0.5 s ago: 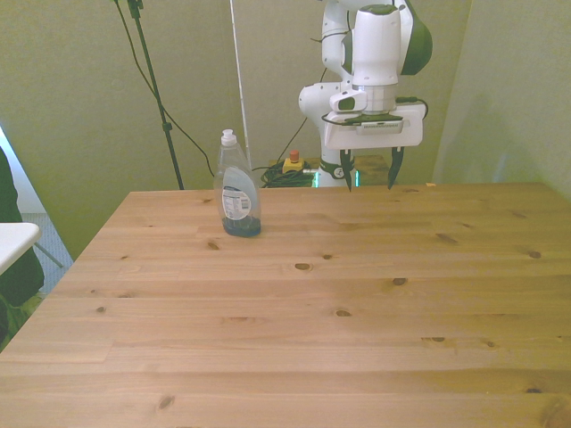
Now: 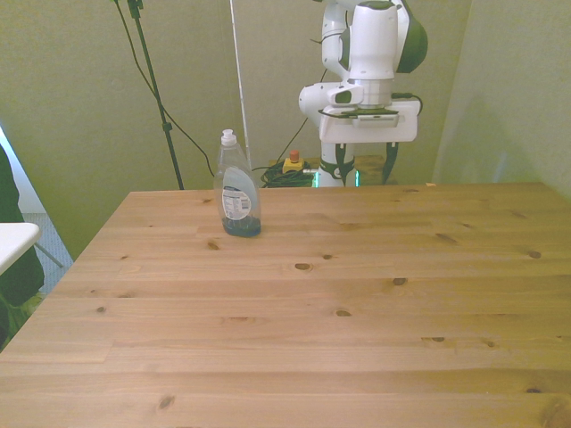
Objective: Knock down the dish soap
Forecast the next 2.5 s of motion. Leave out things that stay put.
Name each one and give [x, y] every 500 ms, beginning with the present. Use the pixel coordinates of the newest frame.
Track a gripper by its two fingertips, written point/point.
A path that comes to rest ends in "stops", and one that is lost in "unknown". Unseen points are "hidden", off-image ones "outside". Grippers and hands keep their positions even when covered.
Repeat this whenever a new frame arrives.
clear bottle of blue dish soap: [237, 191] [237, 191] [237, 191] [232, 198] [217, 237] [206, 272]
robot gripper: [344, 186]/[384, 185] [289, 172]/[315, 175] [265, 178]/[274, 179] [247, 187]/[249, 187] [223, 210]/[226, 210] [205, 228]/[209, 228]

